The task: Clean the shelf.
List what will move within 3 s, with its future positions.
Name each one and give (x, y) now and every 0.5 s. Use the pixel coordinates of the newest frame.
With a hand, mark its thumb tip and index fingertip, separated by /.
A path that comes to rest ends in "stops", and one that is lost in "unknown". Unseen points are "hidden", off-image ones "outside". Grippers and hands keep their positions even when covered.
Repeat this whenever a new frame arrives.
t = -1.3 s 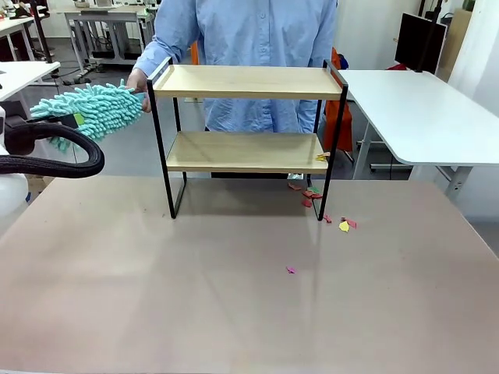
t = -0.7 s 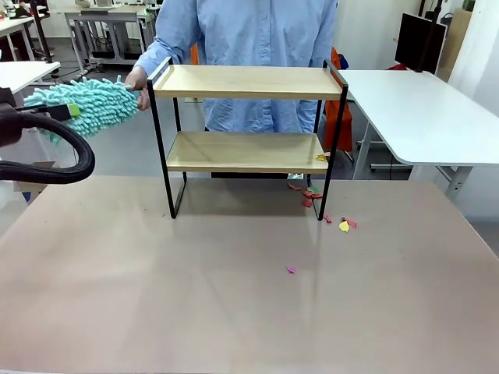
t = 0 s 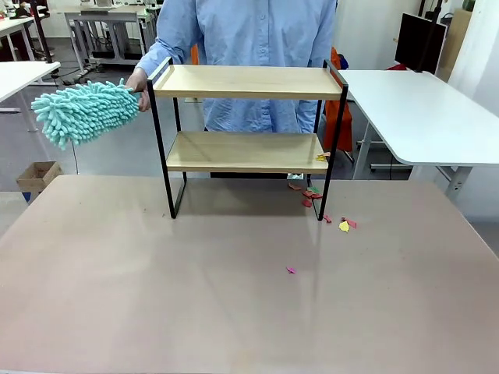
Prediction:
turquoise microfiber duster: (89, 111) (88, 110) (53, 122) (76, 101) (66, 106) hidden hidden
human hand: (128, 90)/(139, 107) (128, 90)/(138, 107) (96, 103)/(106, 114) (117, 86)/(127, 104) (111, 90)/(121, 106) outside outside

